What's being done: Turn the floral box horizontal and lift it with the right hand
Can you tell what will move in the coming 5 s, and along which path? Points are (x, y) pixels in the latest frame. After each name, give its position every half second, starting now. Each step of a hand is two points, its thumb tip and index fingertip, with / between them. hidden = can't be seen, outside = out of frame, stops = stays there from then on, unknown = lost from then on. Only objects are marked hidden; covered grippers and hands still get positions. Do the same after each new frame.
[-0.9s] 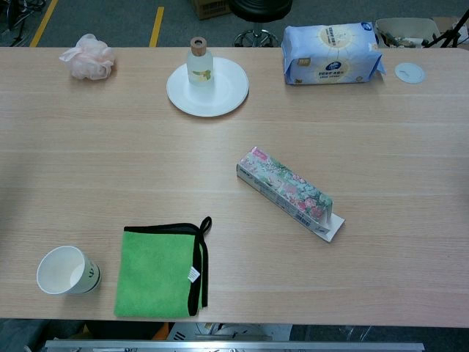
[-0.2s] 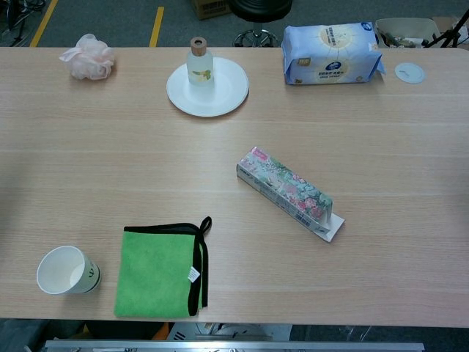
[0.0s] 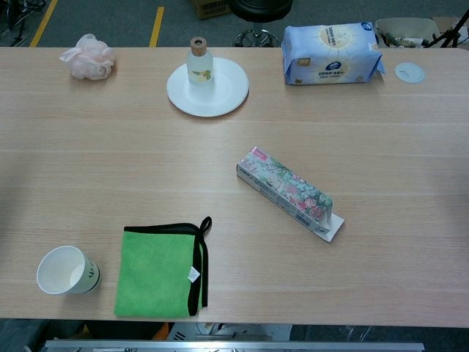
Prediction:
floral cardboard box: (287, 192) (287, 192) (287, 192) (287, 192) (287, 192) (287, 192) (287, 192) (287, 192) (289, 188) (294, 180) (296, 177)
five-fingered robot hand: outside outside (428, 162)/(424, 152) (359, 201)/(353, 169) (325, 245)/(312, 215) (320, 253)/(306, 225) (317, 258)/(303, 231) (318, 259)/(304, 232) (327, 254)/(315, 227) (346, 241)/(335, 215) (354, 227)/(344, 201)

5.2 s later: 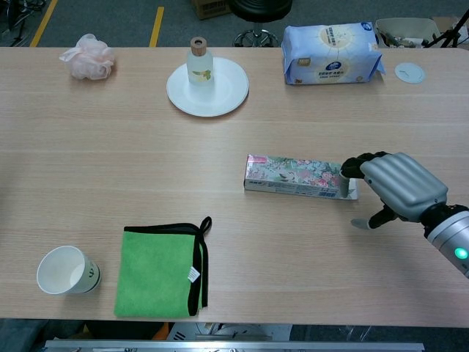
floral cardboard box: (297, 177) (297, 177) (297, 177) (297, 177) (297, 178) (298, 179) (294, 168) (292, 135) (292, 125) (292, 124) (286, 133)
five-fingered robot hand: (353, 222)/(344, 195) (332, 199)/(310, 160) (310, 197)/(294, 150) (298, 193)/(287, 148) (291, 199)/(282, 155) (290, 194)/(285, 158) (287, 183)/(284, 148) (286, 152)/(289, 113) (287, 142)/(292, 101) (286, 141)/(291, 101) (286, 149)/(284, 106)

